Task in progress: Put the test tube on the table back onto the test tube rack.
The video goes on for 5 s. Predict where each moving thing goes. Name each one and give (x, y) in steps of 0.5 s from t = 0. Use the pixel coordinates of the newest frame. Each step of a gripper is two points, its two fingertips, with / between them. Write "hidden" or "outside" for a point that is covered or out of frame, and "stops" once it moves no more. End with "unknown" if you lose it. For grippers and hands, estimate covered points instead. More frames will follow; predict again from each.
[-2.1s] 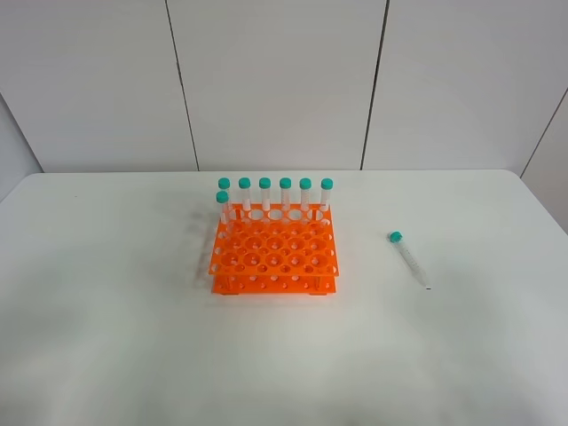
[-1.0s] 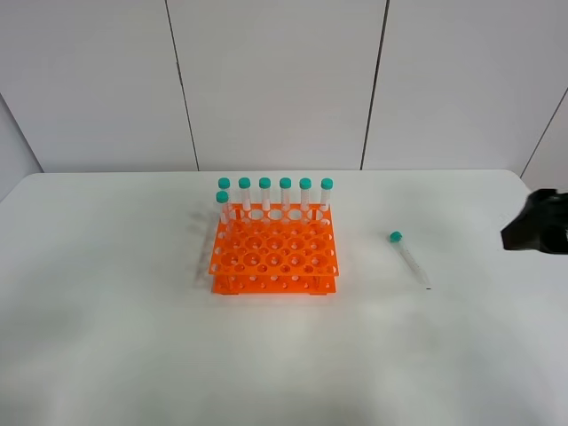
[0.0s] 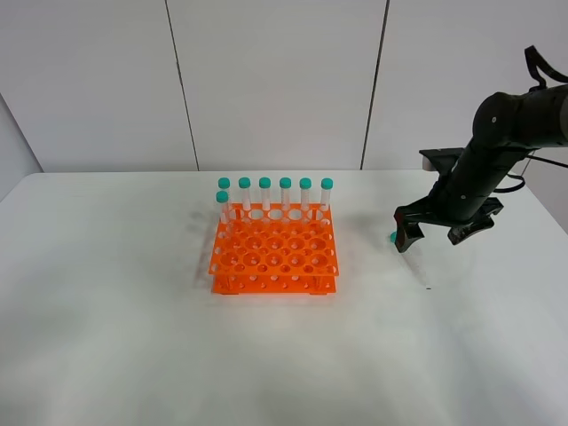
clear test tube with teal cap: (410, 258) (410, 258) (410, 258) (412, 251) (438, 230) (474, 216) (364, 209) (312, 237) (303, 232) (300, 229) (298, 228)
left gripper: outside outside outside outside outside outside outside outside (163, 116)/(144, 145) (208, 140)/(184, 165) (287, 184)/(256, 201)
right gripper: (400, 252)/(453, 244) (394, 260)/(445, 251) (395, 275)/(438, 268) (411, 266)/(424, 263) (436, 249)/(442, 241) (472, 239)/(467, 223) (387, 253)/(368, 236) (344, 285)/(320, 261) (335, 281)/(307, 257) (332, 278)/(303, 254) (331, 275)/(302, 252)

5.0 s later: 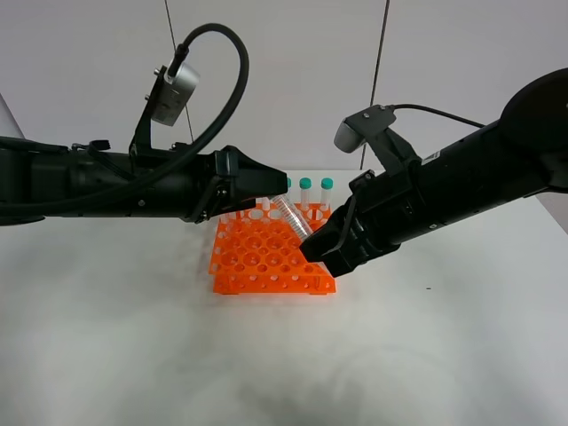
left gripper: (287, 183)/(256, 200) (293, 191)/(265, 208) (292, 193)/(270, 207) (291, 194)/(273, 205) (289, 195)/(276, 202) stops
right gripper: (331, 274)/(302, 251) (332, 278)/(301, 256) (332, 280)/(301, 257) (330, 277)/(299, 257) (328, 275)/(296, 256) (302, 269)/(306, 248) (323, 243)/(358, 231) (404, 211)/(450, 214) (470, 209)/(540, 209) (462, 215)/(534, 210) (488, 272)/(543, 270)

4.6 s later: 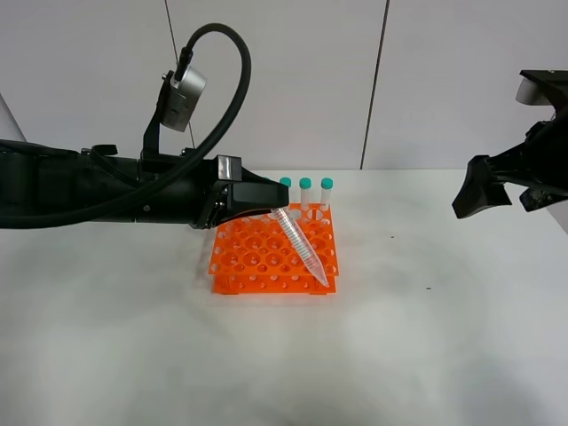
clear test tube with teal cap: (295, 236) (295, 236) (295, 236) (295, 236) (293, 224) (272, 175) (207, 153) (157, 114) (201, 144) (258, 189) (249, 194)
left gripper: (288, 195)/(277, 201) (288, 195)/(277, 201) (288, 195)/(277, 201) (288, 195)/(277, 201) (285, 182)/(274, 188) (257, 123)/(246, 132) (200, 113)/(190, 112) (155, 96)/(146, 88) (205, 130)/(193, 121) (267, 174)/(252, 165) (257, 177)/(242, 168)
right gripper: (456, 217)/(526, 210) (496, 286)/(547, 285) (536, 356)/(566, 359) outside outside outside outside outside outside outside outside

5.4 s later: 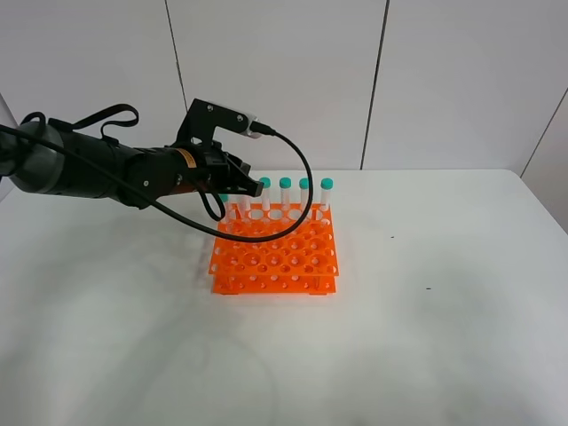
clear test tube with teal cap: (242, 197) (242, 197) (243, 202) (243, 209) (243, 216) stops
left gripper: (250, 178)/(235, 170) (250, 178)/(235, 170) (251, 184)/(236, 176) (251, 192)/(236, 184) (252, 202)/(236, 194) (252, 204)/(236, 196) (251, 205)/(235, 197) (261, 213)/(228, 192) (261, 182)/(227, 166) (243, 135)/(207, 126) (163, 175)/(121, 172)

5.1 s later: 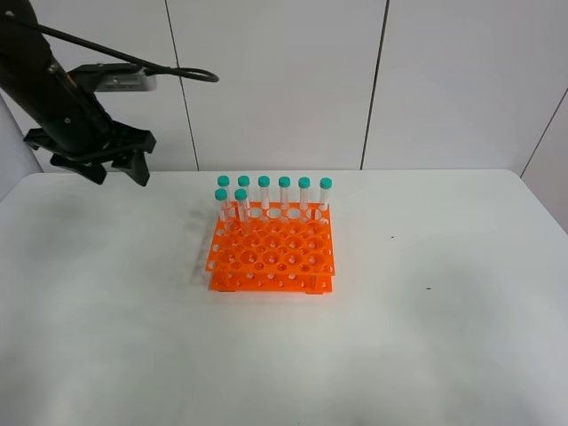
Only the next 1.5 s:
left gripper: (144, 185)/(100, 184) (72, 232)/(20, 235) (33, 311)/(0, 312) (0, 373)/(0, 375)

